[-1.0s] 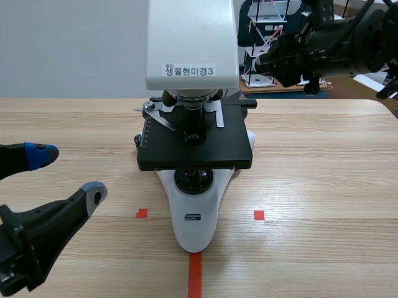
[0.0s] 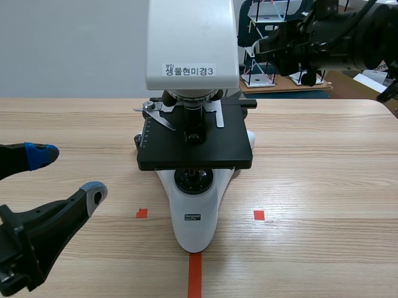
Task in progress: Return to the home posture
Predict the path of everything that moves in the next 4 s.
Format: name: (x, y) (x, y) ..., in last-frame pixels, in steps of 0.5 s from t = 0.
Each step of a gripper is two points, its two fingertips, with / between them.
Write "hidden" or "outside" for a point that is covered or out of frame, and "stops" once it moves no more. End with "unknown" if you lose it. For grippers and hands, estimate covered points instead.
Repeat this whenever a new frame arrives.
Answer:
right gripper: (257, 47)/(254, 50) (275, 79)/(252, 101) (292, 112)/(250, 151) (303, 131)/(249, 181) stops

